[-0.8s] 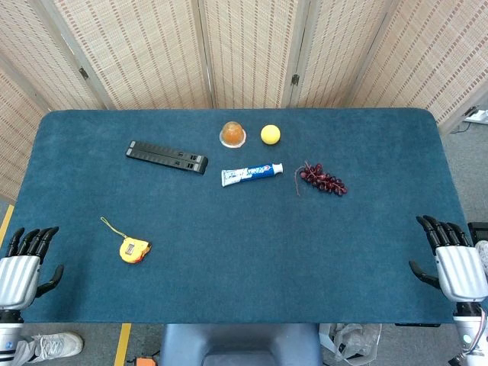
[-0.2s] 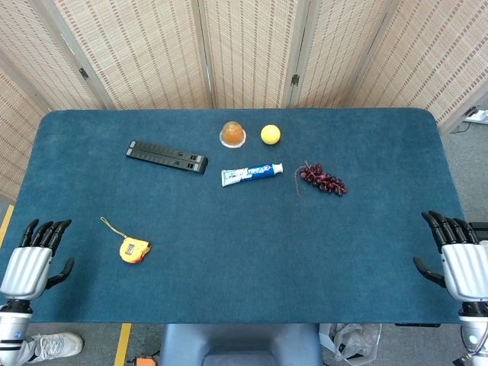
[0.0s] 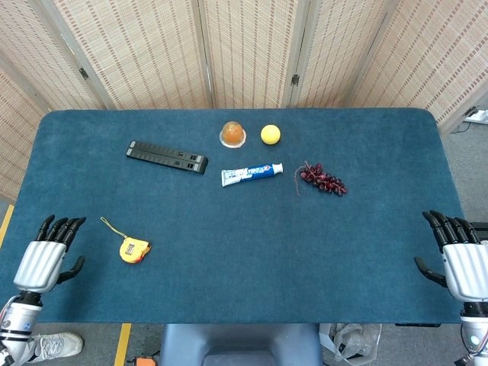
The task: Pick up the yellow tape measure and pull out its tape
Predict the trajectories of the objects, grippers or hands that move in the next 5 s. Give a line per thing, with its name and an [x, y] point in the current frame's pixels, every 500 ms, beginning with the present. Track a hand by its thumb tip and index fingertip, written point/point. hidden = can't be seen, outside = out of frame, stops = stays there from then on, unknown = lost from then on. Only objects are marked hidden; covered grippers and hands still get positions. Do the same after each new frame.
yellow tape measure: [134, 250] [134, 250] [134, 250] [134, 250] [136, 249] [142, 246] [153, 237] [169, 226] [184, 218] [195, 216] [202, 218]
left robot hand: [82, 258]/[85, 219] [108, 259]/[117, 222] [116, 263]/[127, 228] [122, 264]/[133, 233] [126, 261]/[136, 235] [132, 258]/[141, 232] [144, 250]/[151, 224] [160, 239]/[168, 212] [174, 231]/[182, 202] [185, 229]/[193, 200] [192, 231]/[201, 202]
right robot hand: [416, 259]/[424, 213] [418, 259]/[426, 213] [418, 260]/[426, 216] [418, 261]/[426, 218] [419, 261]/[427, 219] [418, 260]/[425, 218] [384, 254]/[383, 214] [323, 241]/[317, 211] [272, 231]/[266, 209] [236, 224]/[231, 205] [223, 218]/[220, 201]

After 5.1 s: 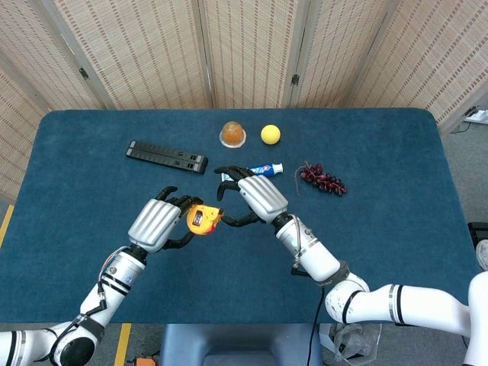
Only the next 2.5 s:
yellow tape measure: [203, 219] [203, 219] [201, 218] [198, 218] [189, 217] [178, 217]
left robot hand: [193, 232]/[202, 202] [193, 232]/[202, 202] [191, 231]/[200, 202] [189, 230]/[197, 202] [180, 230]/[188, 202] [169, 229]/[176, 201]
right robot hand: [222, 217]/[219, 200] [221, 221]/[220, 208] [223, 221]/[224, 212] [225, 218]/[228, 212] [236, 214]/[240, 210] [252, 213]/[257, 209]

